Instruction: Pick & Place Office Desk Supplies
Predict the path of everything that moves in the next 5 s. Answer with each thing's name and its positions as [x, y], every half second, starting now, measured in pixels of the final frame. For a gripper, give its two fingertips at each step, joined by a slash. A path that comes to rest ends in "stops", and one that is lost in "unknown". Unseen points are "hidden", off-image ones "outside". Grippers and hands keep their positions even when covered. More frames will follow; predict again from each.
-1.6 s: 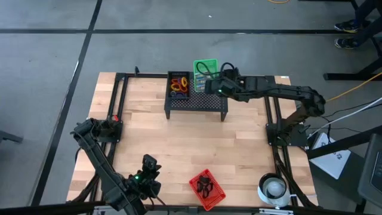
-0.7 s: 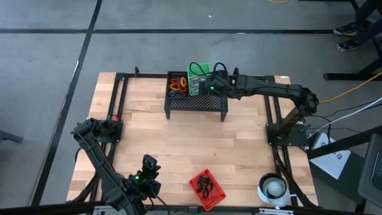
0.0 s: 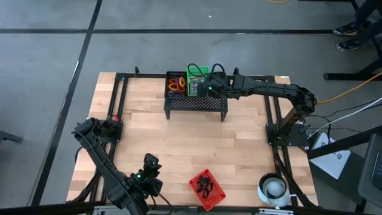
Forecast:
robot's left gripper: [161, 165]/[159, 171] [161, 164]/[159, 170] [162, 165]/[160, 170] [162, 164]/[161, 170] [162, 165]/[160, 170] [162, 165]/[160, 171] [168, 174]/[167, 180] [179, 207]/[176, 214] outside [179, 209]/outside [175, 199]/[173, 205]
robot's right gripper: [209, 91]/[209, 91] [209, 92]/[209, 92] [208, 93]/[208, 93] [207, 94]/[207, 94] [207, 93]/[209, 93] [206, 88]/[214, 88] [209, 101]/[215, 97] [203, 151]/[205, 139] [210, 191]/[210, 178] [202, 189]/[206, 180] [198, 194]/[200, 184]

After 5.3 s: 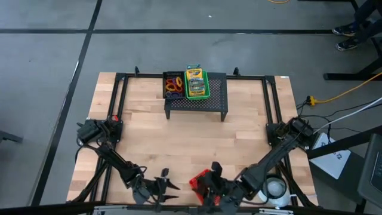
red basket with black supplies: [207, 189] [207, 189] [207, 189] [207, 189] [207, 189] [208, 190] [206, 188] [212, 163] [220, 133] [229, 103] [229, 88]
robot's right gripper: [194, 191]/[196, 181] [195, 181]/[198, 172] [207, 177]/[212, 170] [211, 185]/[217, 178] [212, 185]/[218, 179] [213, 183]/[215, 180] [213, 180]/[213, 179] [211, 163]/[211, 163] [228, 125]/[228, 125] [238, 100]/[238, 100] [239, 84]/[239, 84]

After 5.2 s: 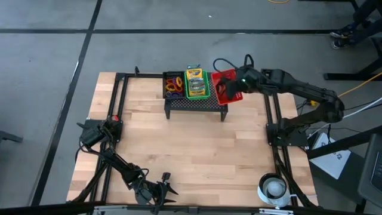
red basket with black supplies: [227, 87] [224, 86] [224, 83] [223, 83] [221, 83] [219, 83] [217, 82] [219, 86] stops
robot's right gripper: [235, 84]/[235, 84] [233, 82]/[233, 82] [232, 82]/[232, 82] [228, 85]/[229, 85] [227, 85]/[227, 85] [224, 82]/[228, 82] [220, 77]/[226, 77] [224, 82]/[230, 82] [223, 83]/[228, 83] [220, 82]/[225, 83] [227, 85]/[232, 85]

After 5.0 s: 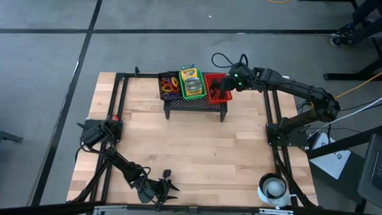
robot's left gripper: [179, 191]/[178, 198] [179, 191]/[178, 197] [179, 191]/[178, 197] [179, 191]/[178, 197] [180, 189]/[179, 195] [185, 184]/[182, 190] [163, 175]/[159, 183] [157, 167]/[151, 174] [160, 161]/[155, 167] [154, 154]/[150, 159] [144, 143]/[140, 149]
robot's right gripper: [227, 85]/[232, 85] [226, 85]/[231, 85] [224, 84]/[230, 84] [230, 76]/[236, 76] [234, 75]/[239, 72] [242, 101]/[246, 93] [243, 136]/[244, 126] [256, 157]/[252, 148] [264, 157]/[259, 149] [270, 154]/[265, 147] [266, 152]/[261, 145]

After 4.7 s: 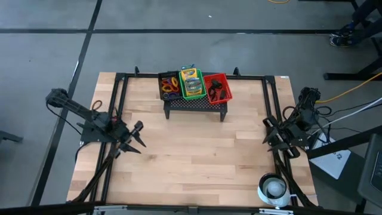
robot's left gripper: [147, 148]/[142, 154] [142, 141]/[138, 146] [146, 142]/[142, 147] stops
robot's right gripper: [269, 151]/[264, 144] [266, 153]/[261, 146] [263, 165]/[258, 159] stops

